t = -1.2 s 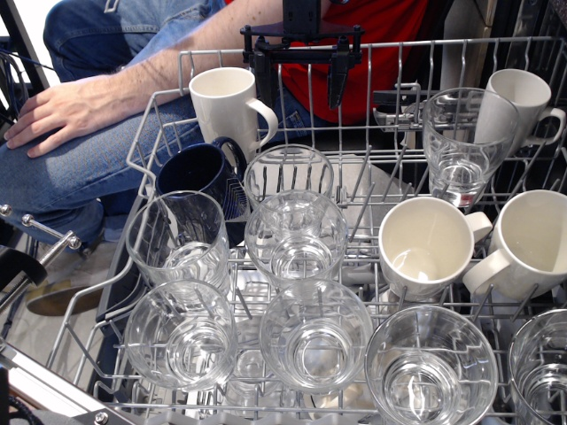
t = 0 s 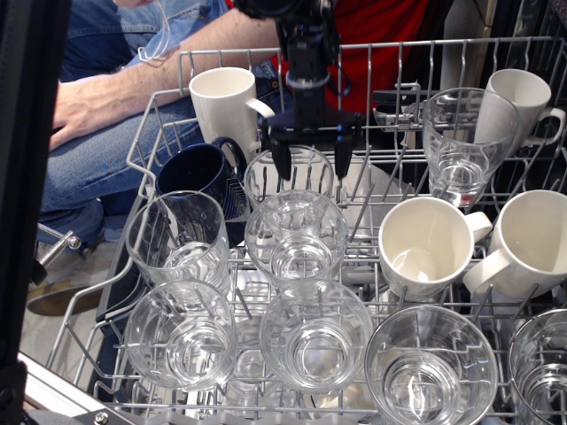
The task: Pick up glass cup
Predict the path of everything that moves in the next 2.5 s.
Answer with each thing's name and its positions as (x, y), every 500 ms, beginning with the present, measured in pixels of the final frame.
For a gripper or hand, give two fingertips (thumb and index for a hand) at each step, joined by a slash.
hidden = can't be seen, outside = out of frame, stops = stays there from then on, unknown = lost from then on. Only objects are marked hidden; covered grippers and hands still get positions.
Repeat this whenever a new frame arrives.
clear glass cup: (290, 196) (290, 196) (290, 196) (288, 191) (287, 170) (286, 149)
black robot gripper: (285, 180)/(341, 179) (295, 192)/(345, 190) (304, 196)/(340, 196) (321, 191)/(337, 196) (321, 170)/(337, 174) (322, 149)/(336, 153)
human hand on the left: (51, 94)/(16, 113) (65, 90)/(27, 106) (73, 87)/(35, 103) (60, 92)/(19, 112) (57, 93)/(18, 112) (54, 94)/(16, 113)
human hand on the right: (152, 1)/(129, 4) (159, 6)/(134, 15) (159, 4)/(133, 13) (158, 3)/(132, 9) outside outside

